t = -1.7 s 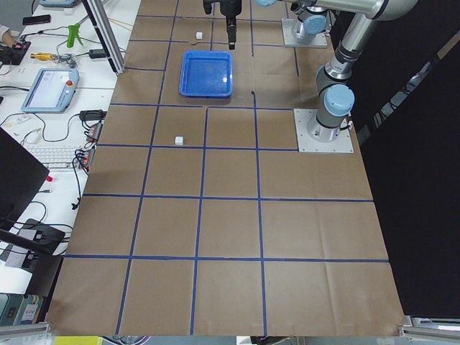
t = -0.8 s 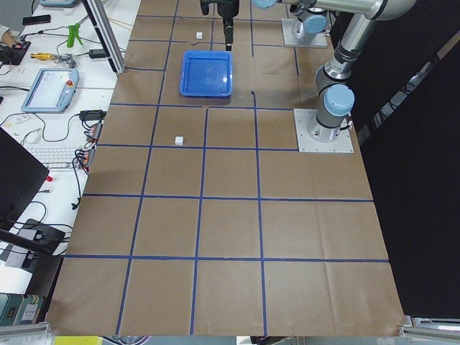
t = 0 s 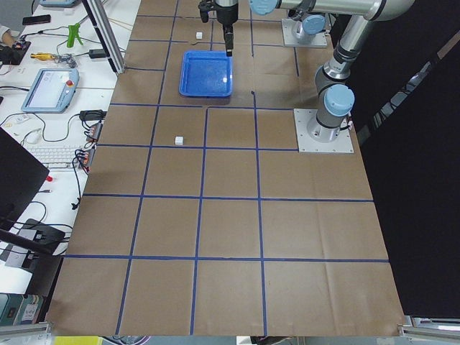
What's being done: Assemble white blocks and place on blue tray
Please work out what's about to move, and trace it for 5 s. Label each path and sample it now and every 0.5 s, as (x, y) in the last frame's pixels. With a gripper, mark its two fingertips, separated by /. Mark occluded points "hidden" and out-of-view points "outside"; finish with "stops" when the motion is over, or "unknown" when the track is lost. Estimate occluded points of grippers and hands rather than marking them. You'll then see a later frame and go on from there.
white block: (179, 141) (179, 141) (179, 141) (179, 141) (179, 141) (178, 136) (185, 113) (196, 78) (202, 75) (208, 75) (209, 76)
white block: (199, 35) hidden hidden (199, 35) (199, 35) (199, 35) hidden hidden hidden (201, 14) hidden
robot's left gripper: (229, 58)/(227, 45) (207, 81)/(206, 67) (185, 119)/(186, 103) (175, 140)/(178, 125) (179, 145)/(181, 131) (178, 141)/(180, 135) (179, 114)/(184, 110) (193, 80)/(199, 79) (204, 73)/(210, 74) (208, 76)/(214, 77) (206, 77)/(213, 78)
robot's right gripper: outside outside outside (208, 11)/(193, 10) (206, 27)/(191, 26) (209, 33)/(194, 32) (210, 35)/(197, 34) (206, 36)/(199, 36) (202, 31)/(197, 30) (204, 19)/(198, 18) (211, 18)/(205, 18)

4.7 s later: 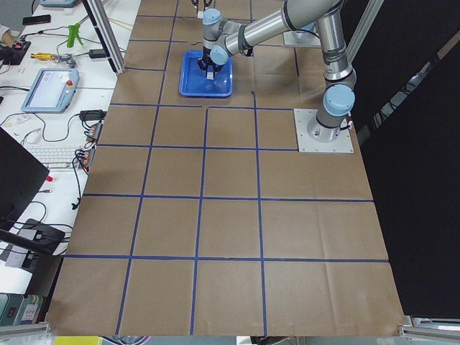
white block: (201, 14) hidden hidden (203, 30) (203, 38) (205, 58) (206, 67) (207, 69) stops
robot's left gripper: (207, 77)/(213, 77) (205, 77)/(215, 78) (201, 63)/(218, 64) (203, 38)/(222, 38) (205, 30)/(223, 27) (208, 34)/(218, 24) (220, 38)/(221, 25) stops
robot's right gripper: (207, 16)/(201, 16) (212, 19)/(206, 19) (210, 19)/(204, 19) (209, 24)/(203, 24) (209, 43)/(202, 42) (210, 61)/(204, 60) (211, 68)/(205, 68) (212, 70)/(206, 70) stops

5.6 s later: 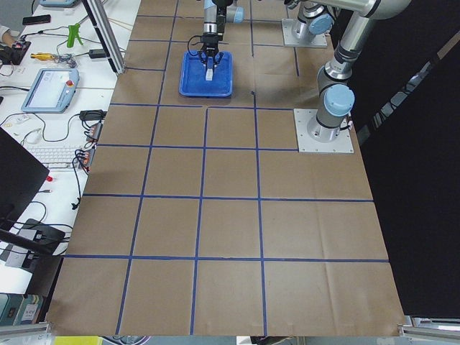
robot's right gripper: (215, 73)/(209, 72) (215, 73)/(209, 73) (215, 74)/(209, 73) (215, 74)/(209, 73) (216, 74)/(208, 73) (217, 74)/(207, 73) (216, 73)/(206, 73) (215, 71)/(201, 69) (212, 60)/(196, 57) (214, 39)/(201, 35) (215, 21)/(206, 14)

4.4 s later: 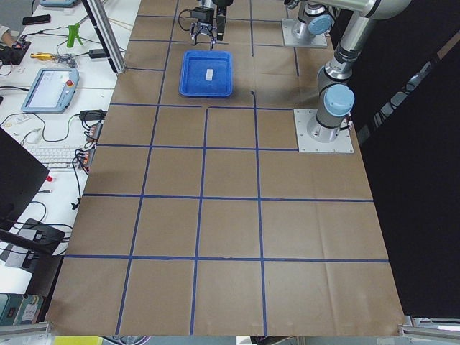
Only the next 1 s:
robot's right gripper: (214, 44)/(199, 40) (215, 26)/(204, 19) (215, 5)/outside

